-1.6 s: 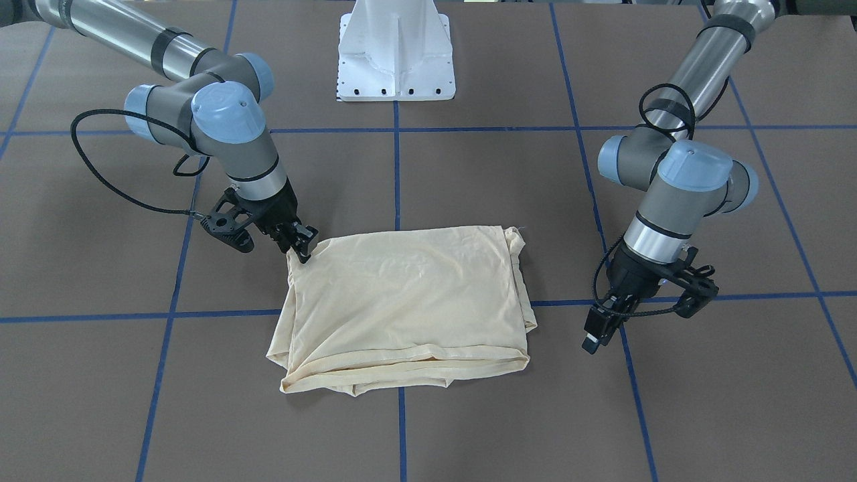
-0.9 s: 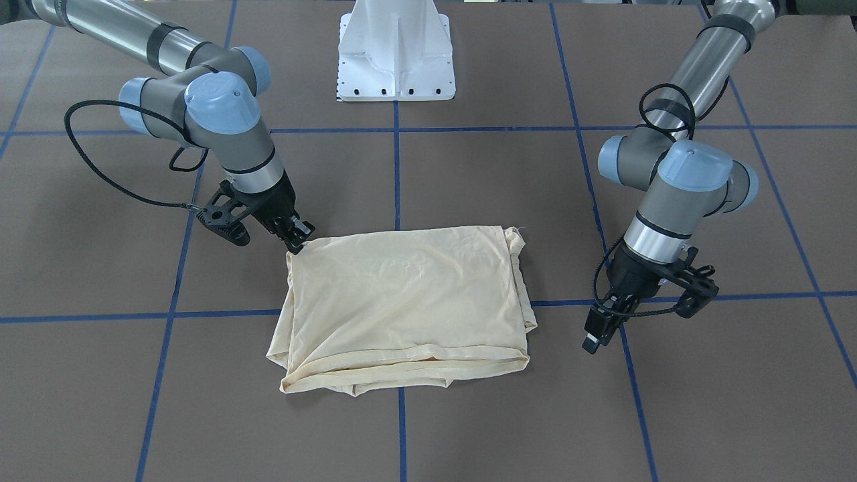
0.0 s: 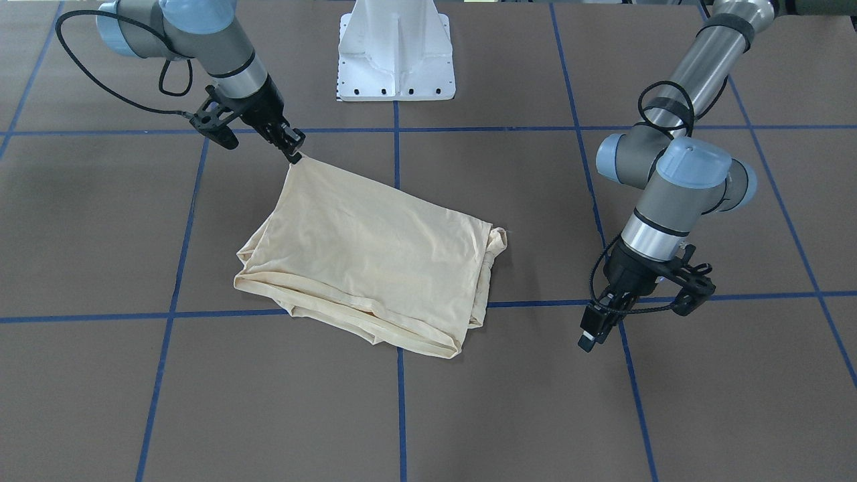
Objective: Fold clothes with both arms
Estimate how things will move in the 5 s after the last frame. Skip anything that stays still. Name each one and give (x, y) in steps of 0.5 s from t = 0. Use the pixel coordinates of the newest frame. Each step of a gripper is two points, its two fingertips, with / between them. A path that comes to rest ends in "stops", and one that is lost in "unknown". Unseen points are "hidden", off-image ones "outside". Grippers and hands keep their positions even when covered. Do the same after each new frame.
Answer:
cream shirt: (371, 258) (370, 247) (368, 235) (367, 224) (367, 222) (369, 225) (384, 241) (398, 257) (408, 270) (419, 282) (428, 295)
robot's left gripper: (596, 341)/(584, 348) (569, 318)/(557, 324) (529, 258)/(515, 264) (494, 222)/(477, 230) (487, 218)/(469, 227) (481, 228)/(476, 230) (492, 251)/(491, 251) (506, 316)/(505, 317) (513, 379)/(511, 380) (538, 378)/(504, 384) (560, 350)/(527, 353)
robot's right gripper: (298, 160)/(297, 160) (321, 114)/(321, 113) (330, 108)/(312, 99) (289, 158)/(260, 138) (279, 191)/(249, 171) (278, 194)/(248, 174) (277, 199)/(246, 177) (273, 205)/(243, 183) (276, 229)/(246, 205) (319, 246)/(291, 221) (369, 230)/(345, 205)

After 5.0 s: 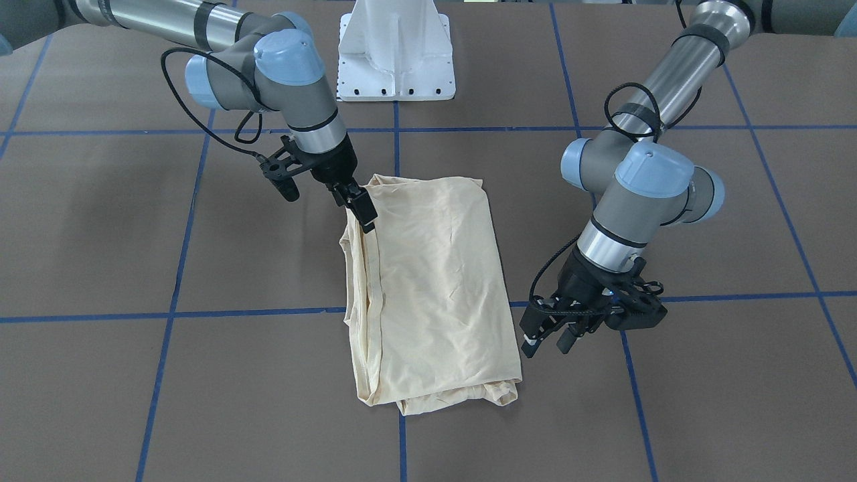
robot's left gripper: (560, 351)/(527, 354) (563, 348)/(530, 352) (563, 347)/(531, 352) (563, 347)/(531, 352) (563, 347)/(532, 352) (564, 334)/(535, 340) (558, 296)/(535, 302) (555, 291)/(532, 298) stops
robot's right gripper: (368, 230)/(344, 206) (379, 213)/(354, 189) (379, 205)/(355, 181) (377, 205)/(362, 188) (374, 199)/(371, 196) (372, 193)/(372, 193) (364, 190)/(362, 188) (372, 194)/(362, 182) (380, 196)/(361, 172) (381, 199)/(363, 176) (381, 202)/(364, 181)

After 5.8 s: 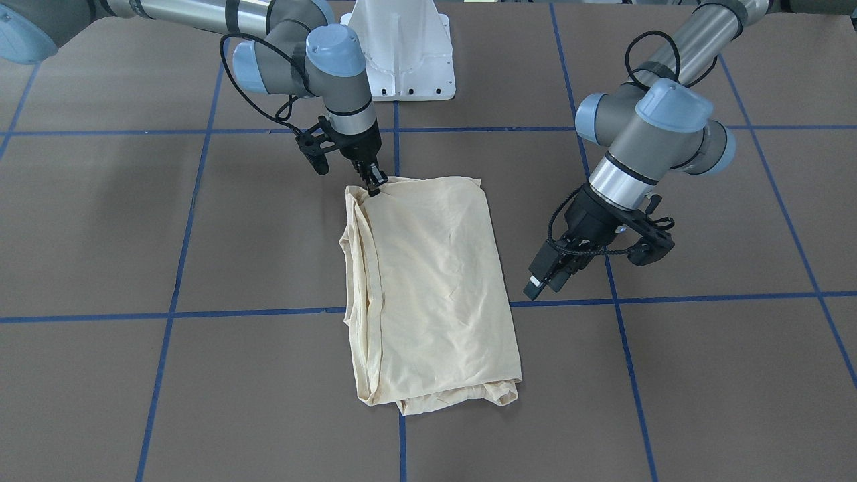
cream shirt: (428, 295) (428, 292) (422, 280) (414, 264) (410, 256) (410, 256) (410, 256) (410, 256) (410, 255) (410, 244) (411, 231)
robot's left gripper: (552, 289)/(529, 296) (545, 283)/(523, 290) (517, 232)/(496, 239) (496, 171)/(477, 181) (483, 157)/(466, 170) (473, 151)/(458, 162) (469, 152)/(458, 160) (468, 154)/(459, 161) (462, 156)/(462, 157) (459, 139)/(459, 139) (460, 109)/(460, 109)
robot's right gripper: (374, 194)/(374, 193) (371, 190)/(371, 189) (366, 172)/(365, 172) (361, 153)/(361, 152) (360, 149)/(359, 149) (361, 149)/(360, 148) (361, 149)/(360, 148) (360, 149)/(360, 148) (360, 149)/(359, 149) (359, 148)/(359, 147) (347, 123)/(347, 123)

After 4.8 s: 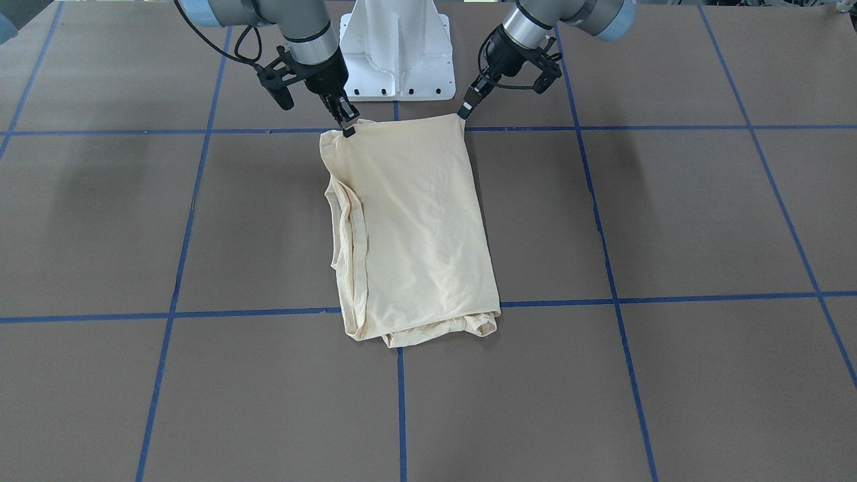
cream shirt: (411, 229) (410, 235) (409, 242) (411, 252) (414, 263) (415, 270) stops
robot's left gripper: (461, 118)/(461, 118) (455, 105)/(455, 105) (463, 168)/(463, 168) (491, 227)/(491, 227) (499, 274)/(499, 274) (516, 319)/(513, 323) (548, 339)/(528, 356) (586, 329)/(556, 339) (705, 313)/(655, 305) outside/(817, 272) outside
robot's right gripper: (350, 134)/(349, 133) (347, 111)/(346, 110) (341, 160)/(340, 159) (352, 222)/(351, 221) (366, 271)/(366, 270) (368, 316)/(366, 314) (366, 372)/(337, 343) (284, 389)/(243, 354) (128, 372)/(71, 354) outside outside

